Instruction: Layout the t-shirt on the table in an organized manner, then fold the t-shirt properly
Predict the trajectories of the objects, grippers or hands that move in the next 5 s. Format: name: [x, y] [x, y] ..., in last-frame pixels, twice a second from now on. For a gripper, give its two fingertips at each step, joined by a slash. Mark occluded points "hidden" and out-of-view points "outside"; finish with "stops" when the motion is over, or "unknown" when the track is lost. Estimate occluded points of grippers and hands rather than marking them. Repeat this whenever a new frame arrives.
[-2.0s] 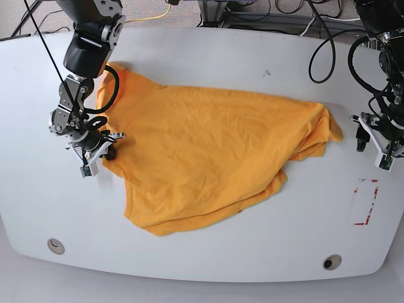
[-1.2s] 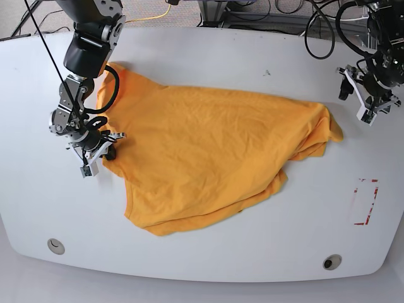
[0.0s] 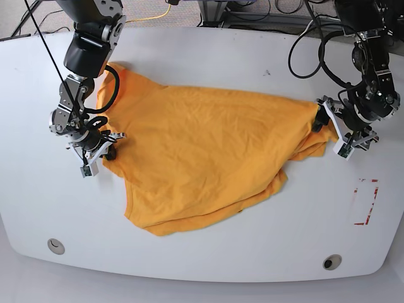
orange t-shirt: [203, 145] [203, 145] [202, 148] [200, 150] [202, 161] [210, 176] [209, 210] [221, 238] [218, 258] [215, 278] [218, 273]
robot's left gripper: [337, 147]/[315, 134] [335, 138]/[313, 126] [327, 130]/[320, 127] [330, 139]/[329, 139] [341, 171]/[340, 171] [360, 218]/[359, 217] [375, 259]/[374, 258] [389, 285]/[388, 285] outside outside outside
robot's right gripper: [113, 159]/[112, 159] [113, 159]/[112, 159] [113, 159]/[112, 159] [108, 159]/[107, 159] [88, 176]/[87, 176] [74, 196]/[73, 196] [70, 235]/[69, 235] [62, 264]/[61, 264] [59, 299]/[58, 299] outside [54, 302]/[53, 302]

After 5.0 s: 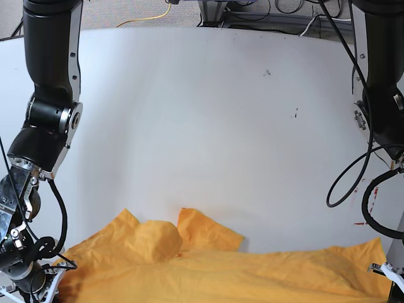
orange t-shirt: [218, 273] [211, 203] [223, 173] [227, 152] [228, 145] [228, 144] [229, 143] [229, 143] [229, 143] [229, 143] [230, 149]
robot's left gripper: outside [362, 238]/[362, 237] [363, 169]/[362, 169] [356, 131]/[353, 129] [363, 111]/[349, 102] [364, 95]/[344, 80] [377, 108]/[357, 93] [396, 153]/[373, 142] [379, 171]/[355, 161] [377, 167]/[354, 157] [371, 159]/[348, 148]
robot's right gripper: [54, 302]/[53, 302] [69, 226]/[68, 226] [96, 160]/[96, 161] [106, 127]/[105, 127] [118, 93]/[112, 98] [132, 77]/[106, 97] [123, 102]/[95, 118] [129, 150]/[99, 167] [165, 151]/[139, 168] [168, 144]/[158, 150] [164, 156]/[160, 158]

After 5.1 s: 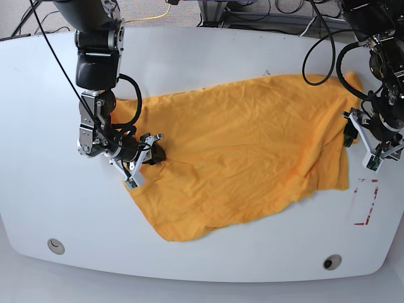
orange t-shirt: [230, 150] [221, 155] [221, 155] [221, 155] [223, 155] [224, 155] [224, 155] [224, 155] [224, 155] [225, 154] [225, 150]
robot's left gripper: [369, 160]/[346, 149] [347, 164]/[325, 154] [315, 166]/[308, 163] [349, 151]/[331, 144] [352, 144]/[334, 138] [351, 140]/[334, 135] [362, 146]/[344, 140] [354, 139]/[337, 134] [348, 138]/[331, 133] [340, 136]/[340, 136] [342, 125]/[342, 125]
robot's right gripper: [161, 160]/[156, 162] [146, 167]/[142, 168] [147, 167]/[143, 168] [148, 166]/[143, 167] [152, 165]/[148, 166] [153, 164]/[148, 165] [153, 163]/[148, 164] [153, 163]/[148, 164] [153, 163]/[149, 165] [153, 163]/[148, 164] [146, 163]/[141, 165]

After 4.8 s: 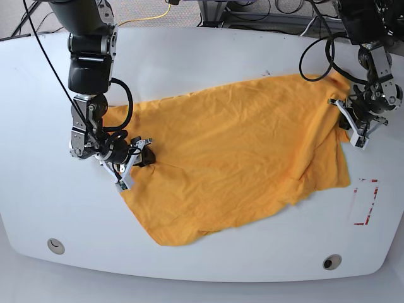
orange t-shirt: [225, 151] [225, 149] [225, 147] [226, 146] [226, 146] [226, 146] [227, 148] [225, 152] [227, 149] [230, 147] [227, 167]
robot's left gripper: [342, 129]/[341, 129] [343, 123]/[343, 123] [343, 123]/[343, 123] [344, 123]/[343, 123] [343, 123]/[343, 123] [343, 123]/[343, 122] [349, 118]/[349, 118] [359, 124]/[358, 124] [340, 80]/[340, 80] [338, 75]/[338, 74] [370, 134]/[370, 133]
robot's right gripper: [151, 163]/[147, 164] [144, 182]/[130, 190] [99, 150]/[75, 155] [93, 122]/[70, 126] [92, 123]/[85, 124] [91, 125]/[90, 126] [77, 140]/[77, 140] [67, 166]/[66, 166] [71, 197]/[70, 197] [84, 210]/[83, 210] [89, 207]/[88, 207]

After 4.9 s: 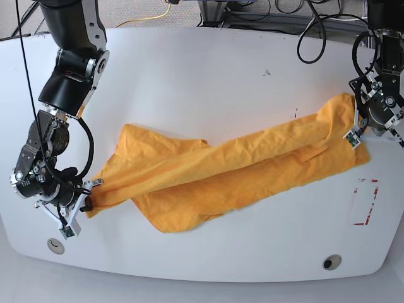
orange t-shirt: [227, 165] [224, 173] [229, 186] [244, 203] [256, 195] [264, 187] [271, 199] [271, 227] [252, 261] [232, 265] [217, 262]
robot's left gripper: [368, 123]/[367, 123] [380, 168]/[380, 168] [394, 218]/[394, 218] outside [381, 194]/[381, 194] outside outside outside outside outside outside
robot's right gripper: [87, 208]/[87, 208] [90, 208]/[89, 208] [94, 219]/[94, 219] [92, 216]/[91, 216] [95, 213]/[94, 213] [97, 209]/[96, 209] [98, 210]/[97, 210] [79, 257]/[79, 257] outside [54, 284]/[54, 284] [46, 290]/[46, 290]

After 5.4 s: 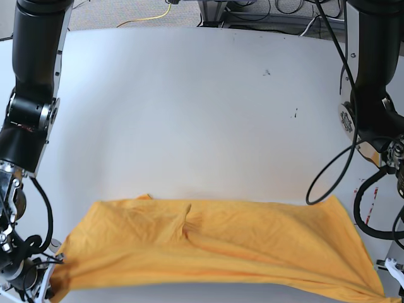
orange t-shirt: [215, 245] [215, 256] [208, 259] [201, 248] [193, 217] [188, 184] [199, 167] [212, 152] [215, 143] [218, 134] [216, 131]
robot's left gripper: outside outside outside outside [382, 267]/[382, 267] [374, 228]/[374, 228] [359, 163]/[359, 163] [372, 122]/[372, 122] [373, 102]/[373, 102] [380, 89]/[370, 82] [390, 94]/[368, 79]
robot's right gripper: [47, 293]/[47, 294] outside [14, 293]/[14, 293] [16, 266]/[16, 267] [33, 229]/[32, 230] [48, 192]/[47, 192] [62, 145]/[62, 145] [67, 118]/[67, 118] [77, 99]/[76, 100] [83, 89]/[61, 103] [75, 92]/[46, 107]

